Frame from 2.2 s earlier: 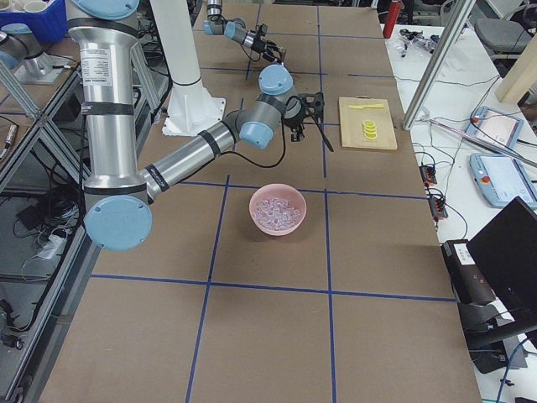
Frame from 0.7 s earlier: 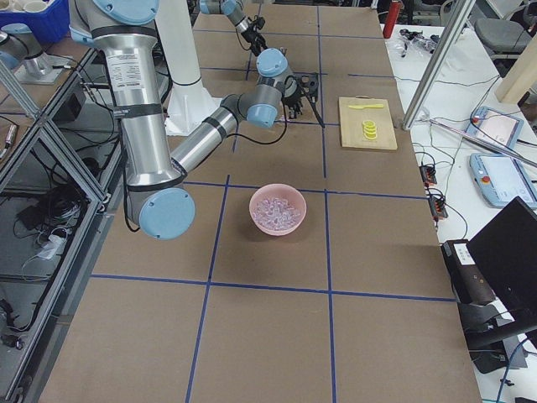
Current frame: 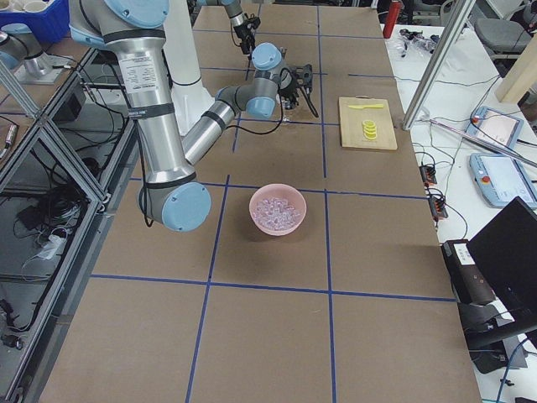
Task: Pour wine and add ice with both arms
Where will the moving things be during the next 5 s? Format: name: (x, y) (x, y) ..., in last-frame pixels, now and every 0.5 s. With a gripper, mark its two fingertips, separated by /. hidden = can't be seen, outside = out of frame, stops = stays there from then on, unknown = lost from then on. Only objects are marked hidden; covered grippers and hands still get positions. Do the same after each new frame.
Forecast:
clear ice cube: (290, 107) (289, 97) (287, 88) (285, 87) (284, 86) (282, 85) (282, 86) (282, 87) (282, 91) (284, 97) (284, 100)
robot's left gripper: (254, 53)/(250, 61) (246, 52)/(242, 59) (239, 48)/(235, 55) (240, 44)/(236, 50) (245, 38)/(241, 45) (249, 34)/(244, 40) (250, 33)/(245, 39) (249, 32)/(244, 39) (260, 26)/(254, 33) (274, 13)/(267, 19) (294, 4)/(286, 10)
robot's right gripper: (296, 98)/(296, 104) (296, 89)/(295, 95) (293, 79)/(292, 85) (287, 78)/(287, 84) (286, 78)/(286, 84) (285, 77)/(285, 83) (285, 76)/(285, 81) (286, 73)/(286, 84) (286, 66)/(285, 86) (288, 63)/(287, 83) (298, 72)/(296, 92)

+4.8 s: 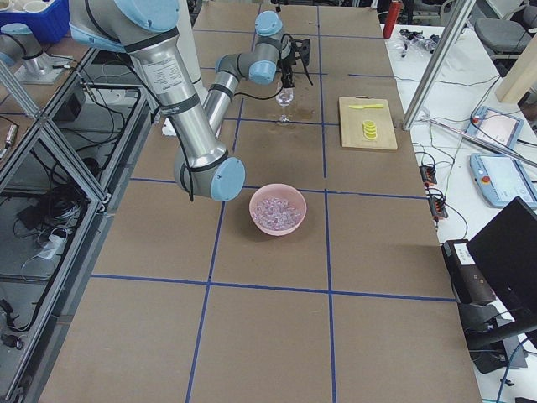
robot's left gripper: (286, 6)/(278, 12) (299, 3)/(292, 10) outside/(307, 2) outside outside outside outside stops
robot's right gripper: (294, 66)/(292, 87) (304, 82)/(304, 102) (316, 105)/(318, 125) (324, 143)/(331, 162) (324, 192)/(332, 215) (317, 223)/(323, 249) (314, 239)/(317, 268) (310, 252)/(310, 281) stops

